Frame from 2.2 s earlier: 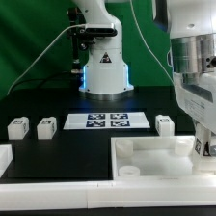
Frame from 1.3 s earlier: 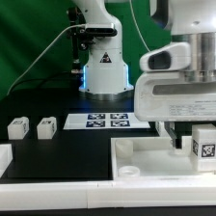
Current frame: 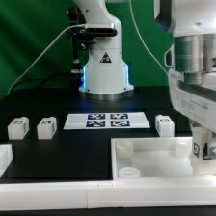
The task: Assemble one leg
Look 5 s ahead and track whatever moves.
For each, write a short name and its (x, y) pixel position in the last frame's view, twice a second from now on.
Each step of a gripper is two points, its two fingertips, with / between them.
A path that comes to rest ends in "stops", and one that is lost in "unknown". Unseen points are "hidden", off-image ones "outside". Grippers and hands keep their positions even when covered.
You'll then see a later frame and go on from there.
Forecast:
gripper: (202, 148)/(213, 154) (202, 148)/(213, 155) (185, 150)/outside (187, 153)/outside (197, 151)/outside (195, 150)/(214, 155) (200, 147)/(205, 155) (201, 145)/(204, 157) (205, 140)/outside (202, 143)/outside (196, 145)/outside

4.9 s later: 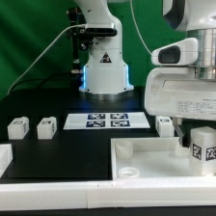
gripper: (196, 145)/outside (196, 145)/outside (189, 147)/outside (179, 151)/outside (190, 151)/outside (186, 154)/outside (197, 152)/(214, 153) (196, 154)/(214, 156) (196, 154)/(214, 156) (196, 152)/(213, 157) (204, 152)/(208, 157)

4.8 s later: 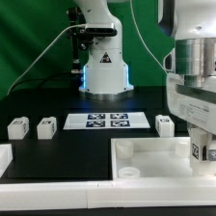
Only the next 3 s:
white table leg with tags: (204, 153) (205, 152) (205, 152) (205, 152) (201, 152) (191, 151) (198, 149)
white square tabletop: (162, 161) (162, 160) (162, 160) (162, 160) (160, 159) (154, 157) (157, 158)
gripper: (201, 152)/(210, 157) (202, 150)/(209, 158) (189, 152)/outside (188, 151)/outside (194, 153)/(214, 156) (176, 151)/(191, 158) (179, 153)/(184, 156)

